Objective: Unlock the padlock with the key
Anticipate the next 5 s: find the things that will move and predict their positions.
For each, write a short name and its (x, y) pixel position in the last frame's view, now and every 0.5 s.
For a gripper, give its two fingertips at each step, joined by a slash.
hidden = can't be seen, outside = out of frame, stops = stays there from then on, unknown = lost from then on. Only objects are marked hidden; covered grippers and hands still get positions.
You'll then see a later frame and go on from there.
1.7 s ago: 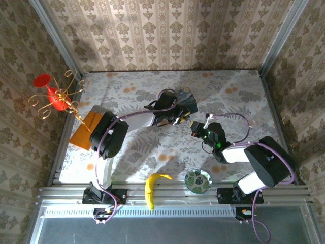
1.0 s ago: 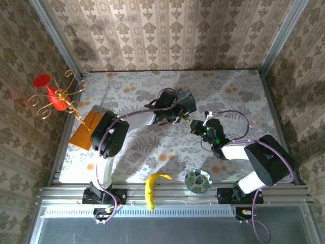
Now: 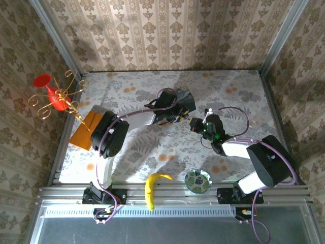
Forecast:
small silver key: (187, 119) (186, 119) (185, 119) (187, 118) (189, 118) (189, 118) (188, 119) (188, 120) (190, 122) (191, 123) (192, 124)
robot's left gripper: (185, 116)/(188, 113) (185, 116)/(188, 113) (183, 117)/(186, 113) (185, 116)/(187, 112) (186, 114)/(188, 111) (186, 116)/(188, 112) (185, 116)/(187, 112) (185, 116)/(187, 112) (184, 117)/(186, 113) (189, 120)/(191, 117) (190, 122)/(193, 118)
robot's right gripper: (191, 120)/(191, 120) (191, 120)/(191, 120) (189, 118)/(189, 118) (191, 118)/(191, 118) (191, 118)/(191, 118) (192, 119)/(192, 119) (190, 118)/(190, 118) (191, 117)/(191, 117) (191, 117)/(191, 117) (192, 110)/(192, 110) (199, 109)/(202, 110)

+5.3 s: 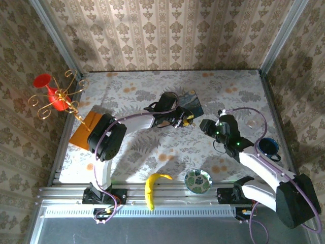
blue painted tin box: (185, 106) (185, 106) (185, 106) (185, 106) (186, 106) (185, 106) (185, 106) (182, 105) (179, 103) (175, 100) (176, 99)
small black padlock: (189, 120) (189, 120) (189, 120) (189, 120) (189, 120) (188, 120) (188, 120) (186, 119) (183, 117) stops
small silver key: (193, 125) (193, 125) (193, 125) (193, 125) (193, 125) (192, 125) (191, 125) (190, 123) (188, 121) (186, 119) (187, 118)
robot's left gripper: (190, 121)/(193, 117) (190, 121)/(193, 117) (190, 121)/(193, 118) (191, 121)/(193, 118) (191, 121)/(193, 118) (191, 121)/(193, 118) (190, 121)/(192, 118) (188, 120)/(190, 117) (186, 117)/(188, 113) stops
robot's right gripper: (202, 122)/(205, 124) (197, 128)/(200, 129) (196, 125)/(199, 126) (195, 125)/(198, 126) (195, 125)/(195, 125) (194, 123)/(194, 123) (192, 123)/(192, 123) (191, 121)/(191, 121) (190, 117)/(190, 117) (187, 117)/(187, 117) (188, 115)/(188, 115)

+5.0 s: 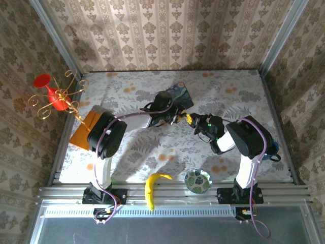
small black padlock: (182, 115) (186, 119) (186, 118) (186, 118) (186, 118) (186, 118) (184, 118) (185, 116) (187, 112) (191, 108) (193, 107)
small silver key: (187, 118) (188, 123) (188, 124) (188, 124) (188, 124) (188, 124) (187, 123) (188, 120) (191, 116) (194, 112) (197, 111)
robot's left gripper: (183, 117)/(186, 111) (187, 131)/(196, 116) (176, 114)/(186, 101) (157, 94)/(174, 91) (154, 96)/(170, 96) (154, 98)/(170, 98) (153, 97)/(169, 97) (152, 96)/(168, 97) (152, 96)/(168, 97) (153, 96)/(170, 97) (163, 78)/(179, 82)
robot's right gripper: (188, 115)/(187, 115) (191, 119)/(191, 119) (194, 115)/(196, 121) (192, 114)/(198, 116) (185, 118)/(190, 119) (185, 119)/(190, 120) (184, 118)/(185, 118) (186, 118)/(186, 118) (187, 113)/(187, 113) (190, 108)/(190, 108) (191, 110)/(191, 110)

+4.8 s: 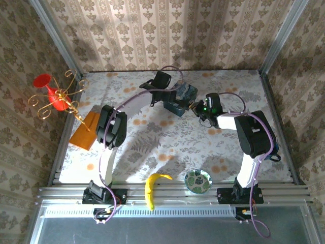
blue painted tin box: (180, 99) (182, 100) (185, 98) (185, 94) (185, 99) (173, 110) (161, 120) (161, 121) (160, 122) (159, 123) (158, 126)
small black padlock: (192, 107) (194, 108) (198, 106) (199, 102) (198, 108) (187, 120) (176, 132) (177, 124) (178, 117) (183, 116) (193, 124)
small silver key: (196, 110) (198, 111) (201, 109) (203, 105) (202, 111) (191, 123) (180, 135) (181, 127) (183, 119) (186, 119) (194, 128)
robot's left gripper: (155, 93)/(172, 96) (173, 75)/(188, 79) (173, 79)/(188, 84) (174, 80)/(187, 85) (170, 82)/(184, 87) (165, 90)/(180, 97) (164, 100)/(176, 104) (168, 102)/(174, 103) (170, 102)/(172, 102) (162, 104)/(175, 107) (146, 101)/(164, 100)
robot's right gripper: (191, 107)/(191, 107) (189, 113)/(189, 113) (198, 106)/(198, 106) (201, 101)/(201, 101) (193, 106)/(193, 106) (173, 127)/(173, 127) (176, 130)/(176, 130) (181, 128)/(181, 128) (177, 119)/(177, 119) (188, 122)/(189, 122) (196, 126)/(206, 130)

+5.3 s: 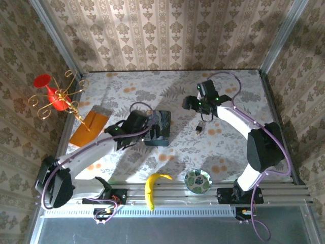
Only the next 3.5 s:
blue painted tin box: (157, 128) (162, 124) (166, 120) (167, 118) (165, 117) (163, 117) stops
robot's left gripper: (139, 132)/(157, 130) (149, 146)/(162, 145) (147, 138)/(160, 136) (143, 111)/(157, 107) (110, 116)/(129, 114) (89, 122)/(107, 119) (96, 114)/(113, 114) (99, 115)/(116, 116)
robot's right gripper: (186, 105)/(198, 108) (157, 100)/(168, 99) (163, 106)/(167, 106) (174, 111)/(182, 112) (206, 110)/(224, 113) (219, 117)/(239, 117) (218, 117)/(236, 117) (219, 112)/(237, 112)

